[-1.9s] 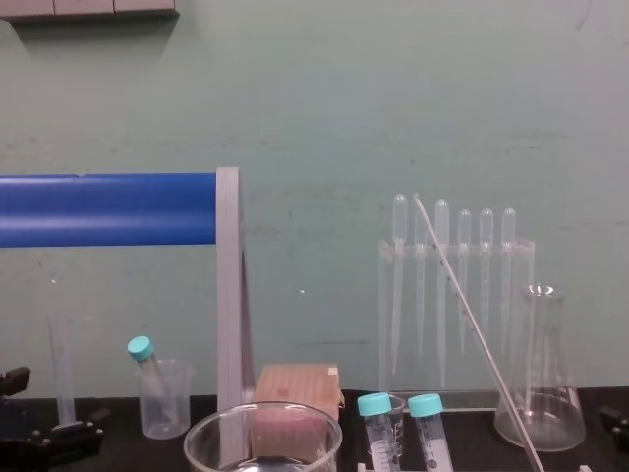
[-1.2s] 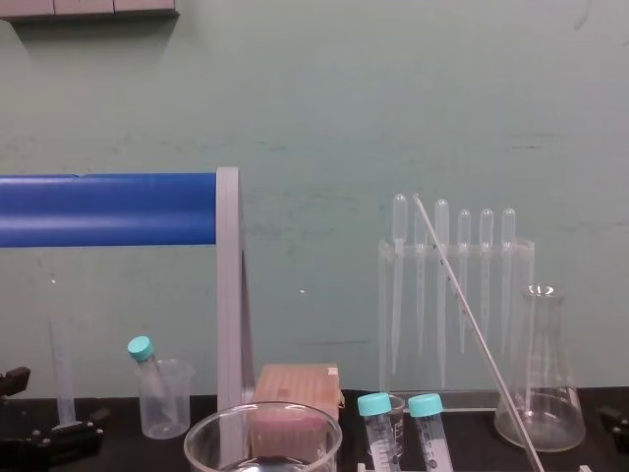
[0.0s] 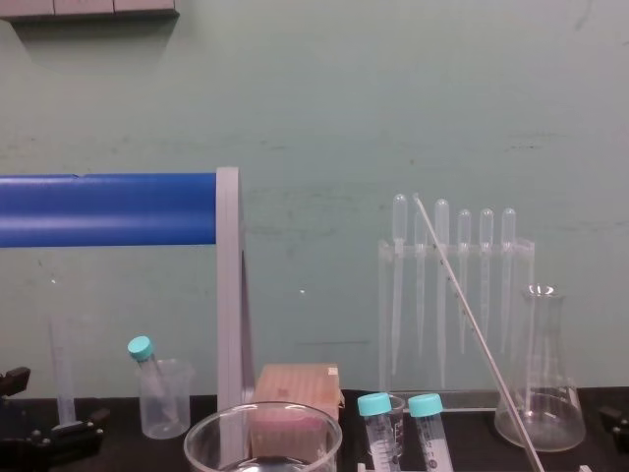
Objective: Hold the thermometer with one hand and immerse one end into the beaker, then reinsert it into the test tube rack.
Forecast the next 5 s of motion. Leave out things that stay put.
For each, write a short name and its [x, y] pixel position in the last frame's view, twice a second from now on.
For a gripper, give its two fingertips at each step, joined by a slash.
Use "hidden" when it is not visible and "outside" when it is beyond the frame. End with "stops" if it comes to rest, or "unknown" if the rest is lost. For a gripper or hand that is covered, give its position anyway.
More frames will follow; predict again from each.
right black gripper: [604, 418]/[627, 383] [596, 321]/[626, 301] [523, 249]/[595, 236] [475, 262]/[546, 249] [428, 274]/[498, 261] [408, 285]/[477, 272] [406, 294]/[475, 281] [407, 294]/[472, 282] [420, 291]/[460, 283] [437, 289]/[451, 286] [442, 277]/[451, 275]

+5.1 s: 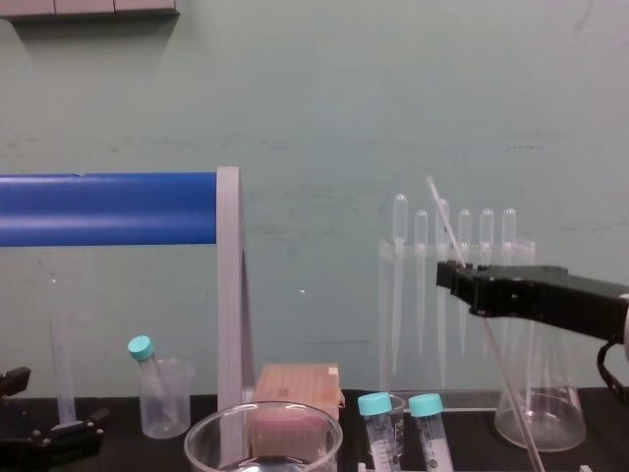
glass thermometer: [498, 354] [465, 257] [431, 161] [385, 90] [299, 134] [252, 205] [247, 244] [243, 283] [241, 292] stops
right black gripper: [442, 274]/[451, 272] [418, 176]/[427, 175] [394, 78]/[403, 78] [355, 0]/[363, 0] [262, 10]/[271, 10] [210, 64]/[219, 63] [205, 127]/[214, 126] [200, 191]/[208, 189] [199, 204]/[207, 202] stops

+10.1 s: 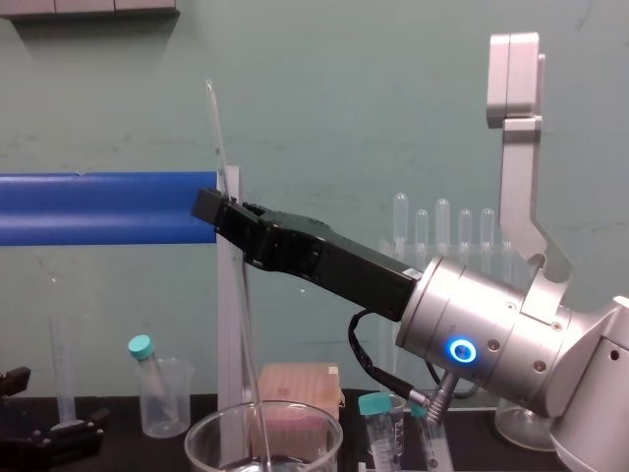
glass thermometer: [241, 292] [241, 292] [238, 287] [335, 183] [432, 80] [496, 121] [552, 199] [567, 250] [554, 284] [543, 313] [540, 324]
right black gripper: [199, 204]/[207, 202] [199, 204]/[207, 202] [197, 200]/[205, 198] [304, 109]/[313, 108] [411, 18]/[420, 18] [476, 45]/[485, 45] [530, 101]/[539, 101] [541, 145]/[550, 144] [523, 181]/[532, 180] [508, 212]/[517, 211] [505, 226]/[514, 225]

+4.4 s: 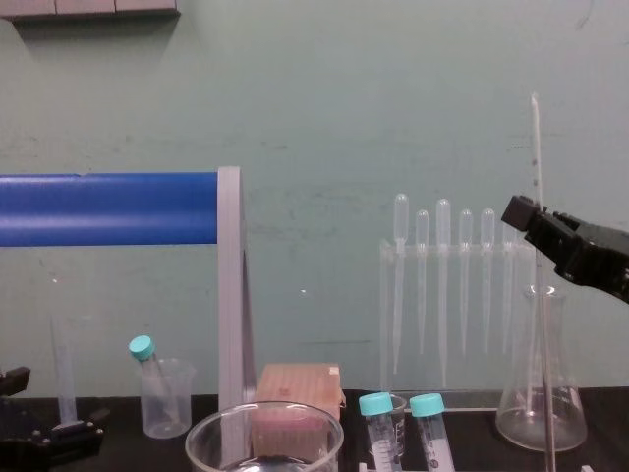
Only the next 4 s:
glass thermometer: [544, 311] [541, 322] [538, 332] [536, 343] [508, 359] [494, 366] stops
right black gripper: [509, 209]/[518, 208] [506, 224]/[515, 222] [503, 238]/[511, 236] [499, 252]/[508, 250] [486, 248]/[514, 247] [475, 246]/[522, 247] [502, 247]/[566, 243] [568, 285]/[625, 270] [620, 377]/[627, 359]

